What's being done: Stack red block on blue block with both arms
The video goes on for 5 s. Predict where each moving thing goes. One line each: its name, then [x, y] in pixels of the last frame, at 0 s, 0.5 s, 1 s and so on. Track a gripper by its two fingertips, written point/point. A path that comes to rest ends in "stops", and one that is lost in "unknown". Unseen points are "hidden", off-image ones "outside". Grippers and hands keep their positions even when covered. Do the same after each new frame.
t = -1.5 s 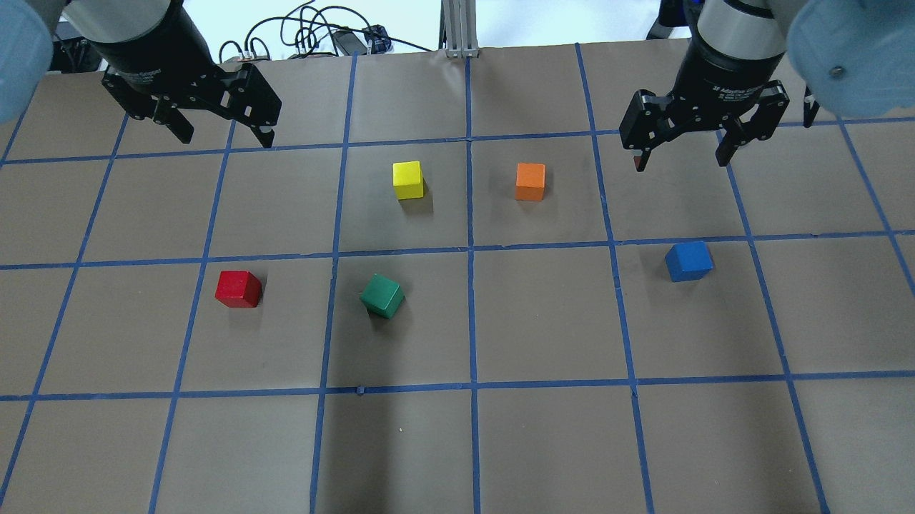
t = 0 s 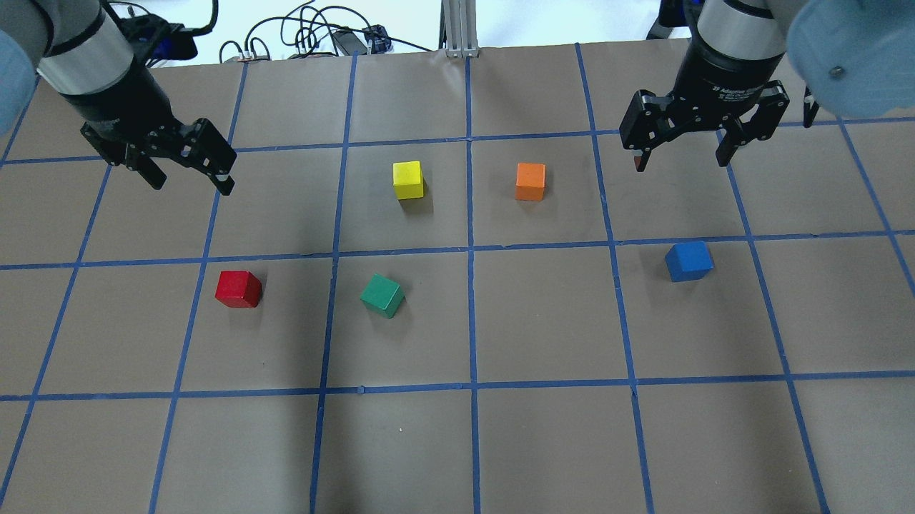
red block: [239, 288] [239, 288] [239, 288] [239, 288] [252, 278] [298, 256] [385, 236] [446, 235] [469, 237] stops
robot's left gripper: [166, 185]/[229, 189] [189, 237]/[242, 244] [201, 281]/[249, 286] [217, 293]/[263, 299] [235, 283]/[262, 287] [282, 251]/[311, 255] [370, 230]/[400, 228] [431, 238]/[461, 233] [455, 237]/[484, 233] [438, 224]/[484, 218] [385, 195]/[438, 193]

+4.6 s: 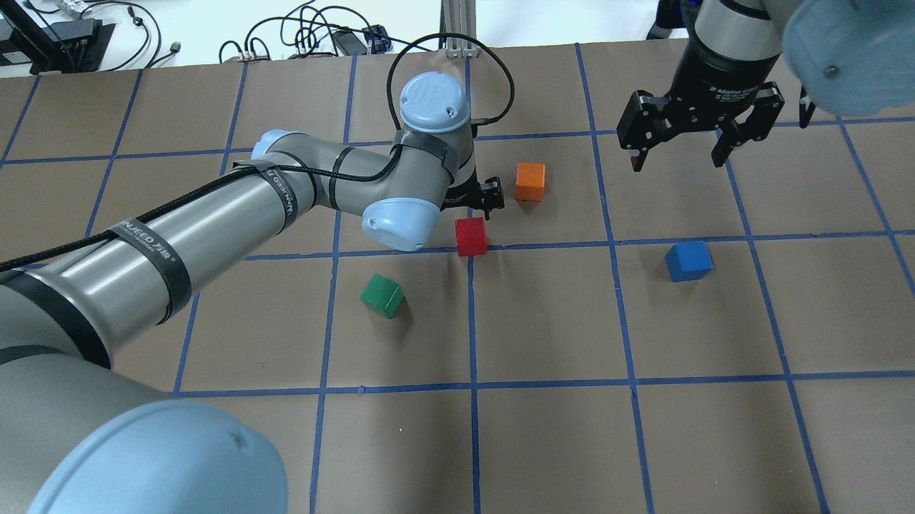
red block: [472, 237] [472, 237] [472, 237] [472, 237] [472, 237] [472, 237] [472, 237] [477, 224] [487, 201] [554, 172] [633, 184]
robot's left gripper: [432, 217]/[481, 212] [355, 185]/[409, 185] [245, 168]/[307, 172] [206, 154]/[275, 158] [200, 150]/[271, 152] [195, 160]/[268, 161] stops
robot's right gripper: [638, 165]/[712, 161] [629, 169]/[700, 165] [563, 159]/[626, 153] [485, 180]/[540, 177] [450, 208]/[501, 208] [447, 226]/[497, 227] [450, 236]/[497, 237] [457, 234]/[486, 234] [469, 204]/[499, 205] [558, 165]/[592, 168] [645, 185]/[682, 184]

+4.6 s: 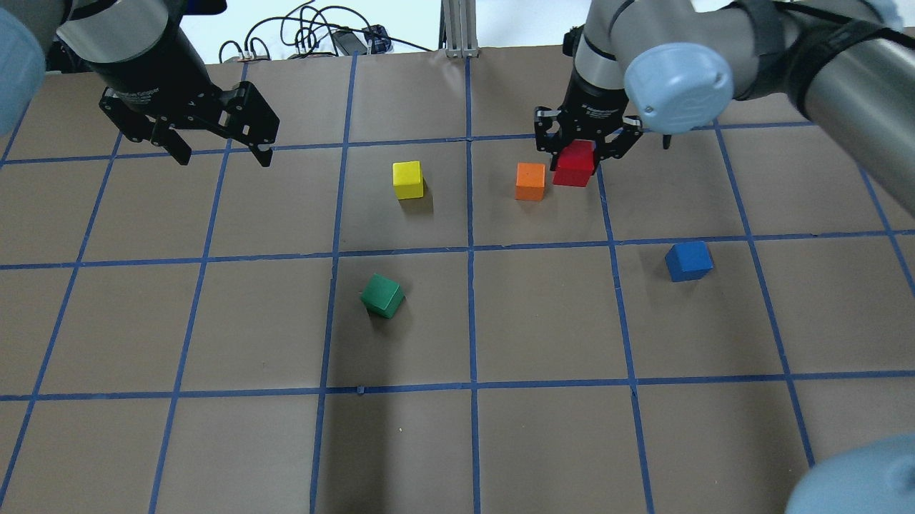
red block: [575, 164] [654, 191] [709, 218] [709, 239] [705, 243] stops
robot's right gripper: [586, 167]/[621, 168] [662, 194]/[698, 192] [692, 222]/[724, 217] [692, 242]/[723, 237] [689, 245]/[720, 240] [687, 250]/[718, 245] [682, 250]/[725, 243] [685, 239]/[738, 230] [709, 190]/[773, 182] [669, 160]/[741, 150] [653, 164]/[727, 152]

